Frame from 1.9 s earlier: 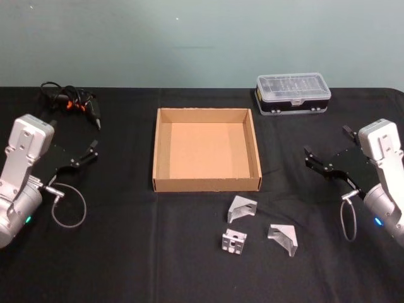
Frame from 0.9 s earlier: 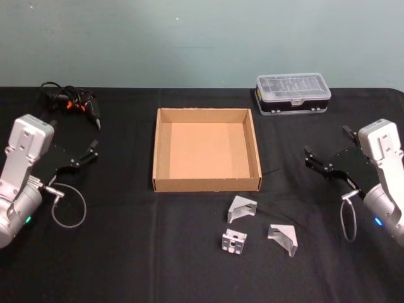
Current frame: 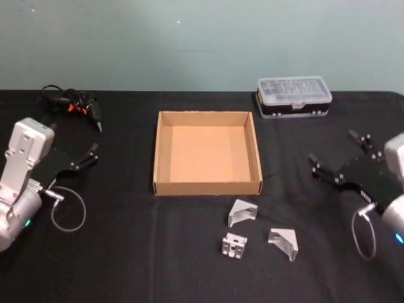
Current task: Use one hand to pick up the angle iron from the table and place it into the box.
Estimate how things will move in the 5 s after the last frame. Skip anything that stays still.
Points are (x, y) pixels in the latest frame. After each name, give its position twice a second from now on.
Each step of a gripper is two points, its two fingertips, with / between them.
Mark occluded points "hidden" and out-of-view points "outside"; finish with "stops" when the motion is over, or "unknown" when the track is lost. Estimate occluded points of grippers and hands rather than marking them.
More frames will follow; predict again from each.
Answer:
silver angle bracket: (283, 239) (283, 239) (283, 239) (283, 239) (283, 239) (283, 239) (283, 239) (281, 228) (277, 209) (273, 190) (241, 154)
robot's right gripper: (314, 155)/(350, 133) (320, 210)/(341, 172) (316, 254)/(320, 209) (302, 260)/(303, 218) (292, 258)/(294, 218) (286, 259)/(289, 220) (285, 258)/(288, 220) (285, 251)/(287, 226) (285, 249)/(287, 228) (276, 209)/(280, 188) (239, 162)/(244, 144)

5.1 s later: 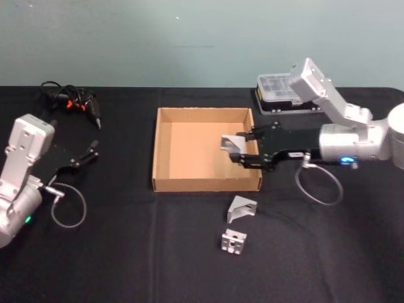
silver angle bracket: (234, 146) (223, 134) (221, 136) (222, 143) (223, 149) stops
robot's right gripper: (232, 156)/(238, 139) (221, 144)/(229, 130) (218, 146)/(227, 133) (217, 148)/(228, 130) (215, 152)/(231, 127) (215, 152)/(231, 127) (225, 149)/(243, 121) (253, 186)/(270, 155) (256, 223)/(269, 192) (257, 230)/(270, 199) (252, 230)/(265, 198)

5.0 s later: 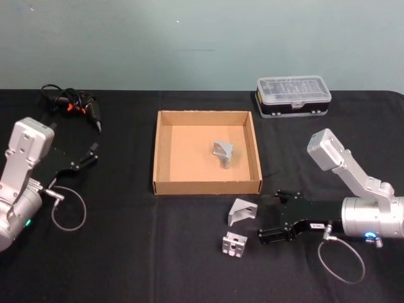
silver angle bracket: (242, 209) (242, 209) (242, 209) (242, 209) (241, 209) (240, 210) (239, 210) (233, 184) (219, 157) (206, 145) (202, 146)
robot's right gripper: (252, 230)/(265, 198) (248, 228)/(262, 197) (242, 225)/(256, 195) (241, 223)/(255, 194) (243, 218)/(252, 199) (248, 211)/(250, 206) (249, 210)/(250, 207) (245, 186)/(247, 183) (228, 149)/(230, 146) (213, 143)/(214, 140) (210, 146)/(212, 143)

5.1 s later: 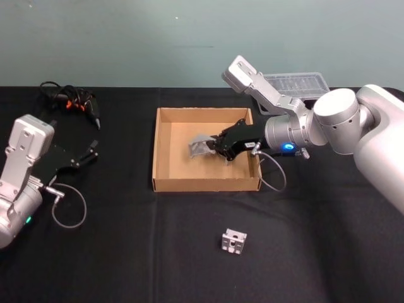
robot's right gripper: (210, 146)/(212, 143) (207, 149)/(213, 139) (203, 155)/(217, 133) (204, 156)/(220, 128) (215, 169)/(230, 138) (232, 212)/(242, 177) (234, 252)/(241, 213) (230, 264)/(237, 224) (226, 260)/(234, 222) (226, 258)/(232, 224) (228, 249)/(231, 232)

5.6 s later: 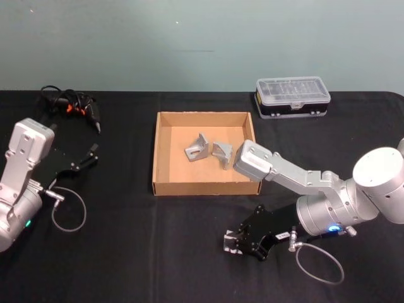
silver angle bracket with holes: (235, 243) (230, 205) (223, 171) (211, 162) (206, 161) (204, 166) (203, 170) stops
robot's right gripper: (231, 241)/(231, 238) (227, 215)/(228, 212) (222, 171)/(223, 168) (206, 162)/(207, 159) (202, 160)/(204, 158) (203, 161)/(204, 158) (200, 164)/(204, 155) (196, 172)/(207, 148) (201, 158)/(219, 126) (232, 136)/(261, 108) (233, 135)/(262, 107)

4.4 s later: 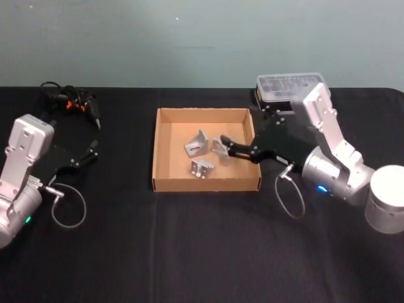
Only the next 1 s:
robot's right gripper: (225, 140)/(252, 111) (233, 135)/(263, 107) (232, 135)/(261, 108)

